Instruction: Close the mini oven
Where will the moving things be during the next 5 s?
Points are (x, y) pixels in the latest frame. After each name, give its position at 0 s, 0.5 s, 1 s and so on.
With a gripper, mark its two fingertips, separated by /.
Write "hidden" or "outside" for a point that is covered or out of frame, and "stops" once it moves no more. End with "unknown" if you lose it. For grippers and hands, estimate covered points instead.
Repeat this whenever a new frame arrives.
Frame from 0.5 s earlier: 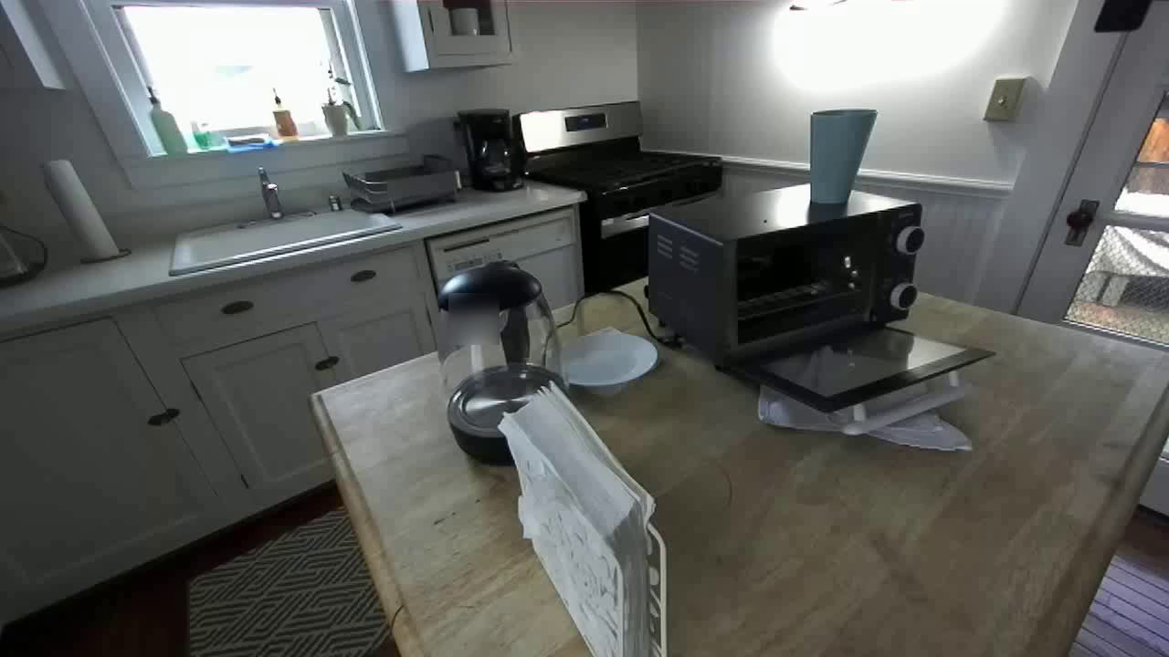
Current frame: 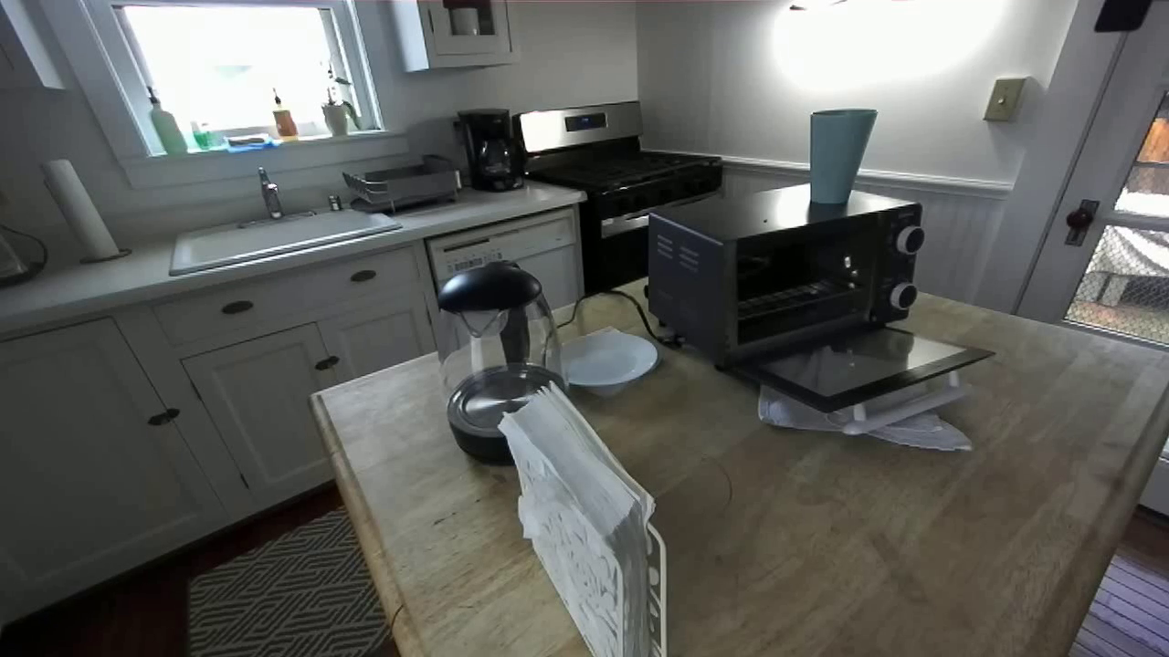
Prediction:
gripper: outside/(1118, 27) (1163, 5)/(1115, 34) (1135, 162)/(1086, 164) (1104, 269)/(1066, 240) (1112, 331)/(1076, 302) (1108, 329)/(1072, 300) (1120, 360)/(1069, 326) (1080, 376)/(1048, 355) (1032, 376)/(1031, 376) (983, 369)/(983, 369) (966, 364)/(966, 363)

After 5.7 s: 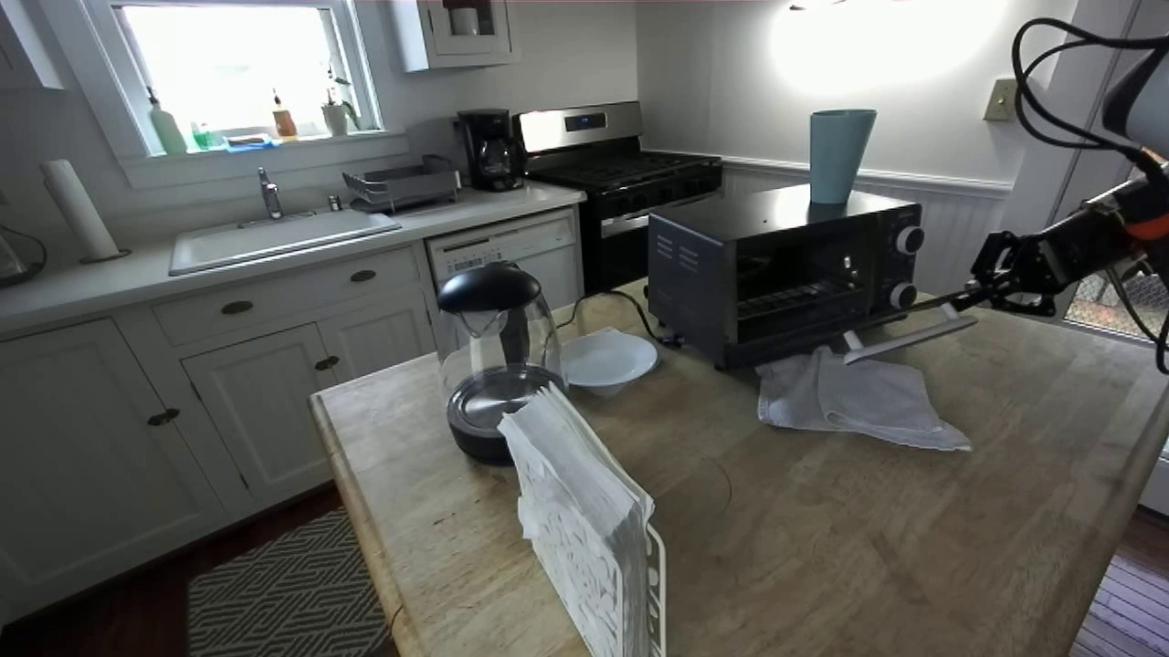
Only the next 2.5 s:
glass mini oven door with handle: (853, 334) (839, 310) (822, 294) (813, 290) stops
gripper: (955, 312)/(955, 312) (942, 279)/(942, 279) (925, 257)/(925, 256) (917, 256)/(917, 256) (1028, 241)/(1016, 214) (1106, 157)/(1065, 114)

